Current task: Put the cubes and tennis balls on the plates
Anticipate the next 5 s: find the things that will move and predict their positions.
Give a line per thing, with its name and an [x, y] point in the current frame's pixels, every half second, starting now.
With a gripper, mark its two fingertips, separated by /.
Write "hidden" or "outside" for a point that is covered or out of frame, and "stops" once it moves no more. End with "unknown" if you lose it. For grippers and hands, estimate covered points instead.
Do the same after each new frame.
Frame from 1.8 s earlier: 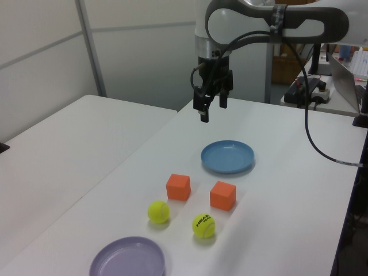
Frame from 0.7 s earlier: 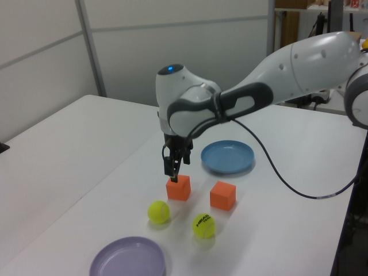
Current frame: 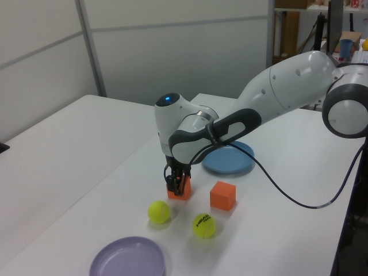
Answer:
orange cube: [179, 187] [191, 164] [205, 160] [216, 156] [217, 157] [217, 157] hidden hidden [217, 157] stops
orange cube: [223, 196] [223, 196] [223, 196] [223, 196] [223, 196] [223, 196] [223, 196] [227, 175] [235, 134] [231, 133] [231, 132]
gripper: [188, 178]/[178, 195] [197, 162]/[190, 172] [221, 147]/[213, 157] [225, 147]/[215, 159] [229, 140]/[219, 154] [224, 176]/[213, 193] [229, 187]/[218, 204] [232, 178]/[226, 189] [240, 131]/[234, 140] [238, 133]/[231, 141] [233, 130]/[226, 138]

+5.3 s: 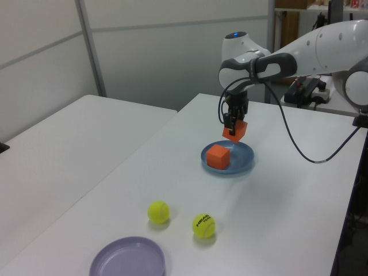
orange cube: [235, 131] [236, 144] [233, 149] [233, 149] [233, 149] [233, 149] [233, 149] hidden hidden hidden [233, 149]
yellow tennis ball: [159, 212] [159, 212] [159, 212] [159, 212] [159, 212] [156, 208] [152, 202] [137, 232] [133, 252] [137, 251] [141, 246]
gripper: [240, 127]/[232, 135] [241, 141]/[233, 149] [233, 125]/[221, 135] [181, 164]/[167, 178] [170, 197]/[156, 214] [170, 206]/[155, 224] [162, 204]/[151, 217] [141, 235]/[132, 252] [142, 246]/[133, 268] [153, 205]/[137, 230] [188, 198]/[172, 219]

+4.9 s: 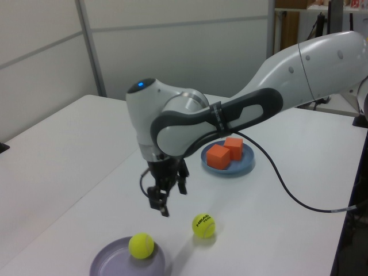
yellow tennis ball: [141, 246] [141, 246] [141, 246] [141, 246] [141, 246] [135, 243] [136, 243] stops
yellow tennis ball with black logo: [204, 225] [204, 225] [201, 221] [191, 211] [152, 247] [129, 261] [132, 266] [137, 269] [139, 270] stops
gripper: [183, 195]/[167, 215] [203, 211]/[190, 233] [211, 214]/[200, 233] [196, 205]/[187, 222] [155, 236]/[147, 258] [132, 250]/[123, 271] [140, 222]/[122, 249] [192, 161]/[171, 181] [206, 147]/[189, 162] [203, 125]/[186, 139] [206, 124]/[190, 139]

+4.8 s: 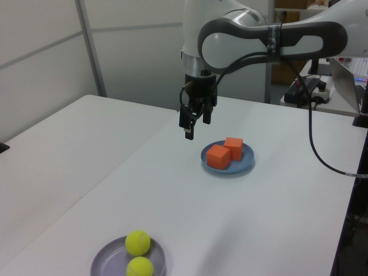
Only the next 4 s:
gripper: [206, 124]/[190, 139] [205, 128]/[189, 143] [198, 138]/[183, 154] [200, 136]/[185, 151] stops

